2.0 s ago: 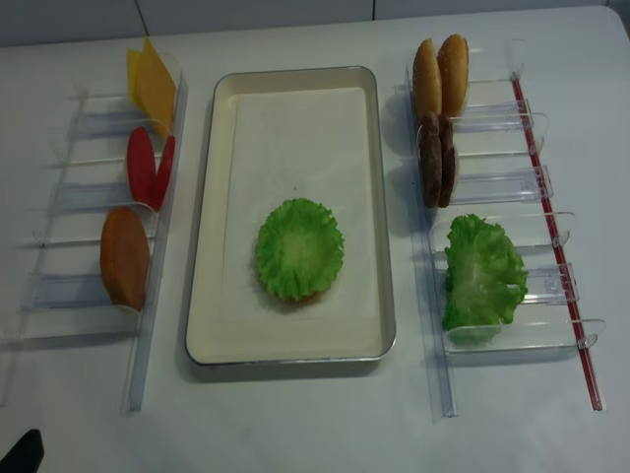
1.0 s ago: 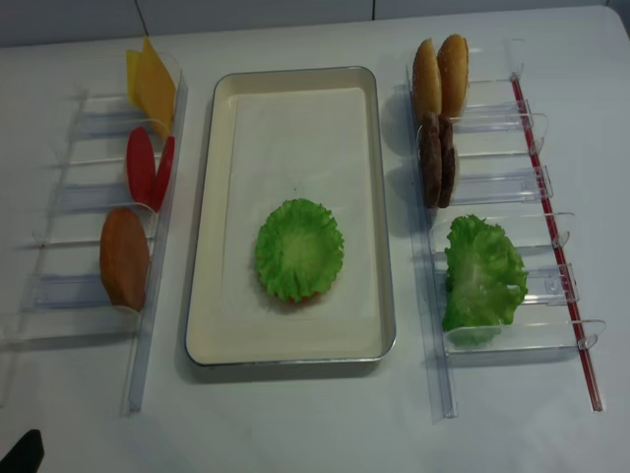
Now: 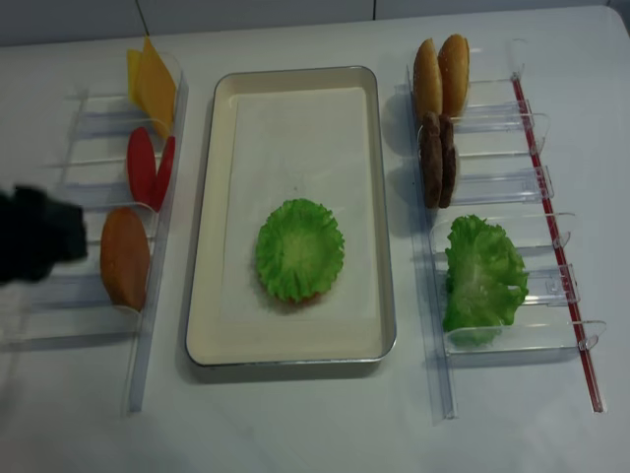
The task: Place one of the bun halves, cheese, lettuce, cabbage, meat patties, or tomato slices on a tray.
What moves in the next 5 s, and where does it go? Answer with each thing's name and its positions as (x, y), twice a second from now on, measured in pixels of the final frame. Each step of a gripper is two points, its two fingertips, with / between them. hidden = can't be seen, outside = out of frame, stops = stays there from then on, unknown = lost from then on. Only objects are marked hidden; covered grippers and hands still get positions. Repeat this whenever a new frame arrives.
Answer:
red tomato slice: (163, 173) (163, 173) (163, 173) (159, 173) (157, 153) (185, 158) (230, 189) (275, 221) (296, 232) (298, 237) (299, 245)
black robot gripper: (83, 233)/(47, 229) (157, 167)/(132, 168) (177, 174)/(145, 167) (173, 179)/(153, 174) (159, 150)/(152, 148) (184, 153)/(177, 152) (227, 184)/(220, 187) (270, 214)/(263, 221) (291, 226)/(284, 234) (293, 230)/(286, 238) (294, 236)/(286, 245)

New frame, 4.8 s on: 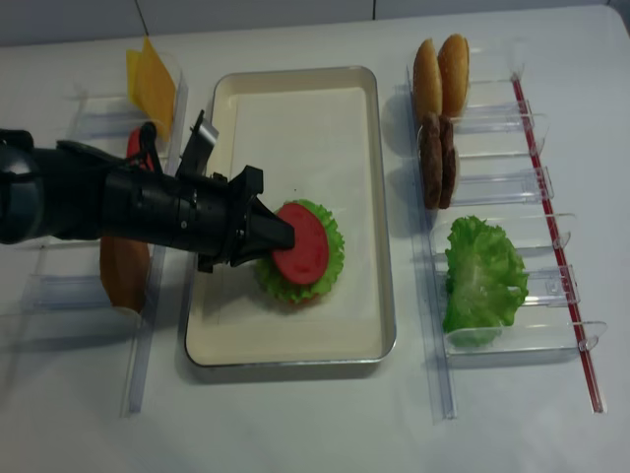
black robot gripper: (294, 236)/(286, 244) (294, 236)/(286, 245) (294, 235)/(283, 246) (294, 230)/(275, 250) (289, 232)/(271, 254) (287, 236)/(270, 256) (269, 240)/(246, 254) (196, 191)/(167, 195) (120, 200)/(85, 198) (49, 320)/(15, 316) (20, 407)/(0, 402)

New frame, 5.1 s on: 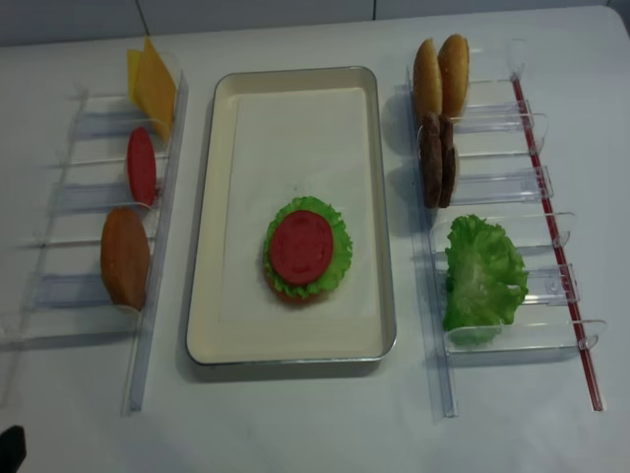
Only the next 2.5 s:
black robot gripper: (19, 427)/(0, 422) (32, 459)/(1, 449) (41, 439)/(13, 429) (33, 434)/(8, 426) (24, 430)/(4, 424) (17, 427)/(0, 422)

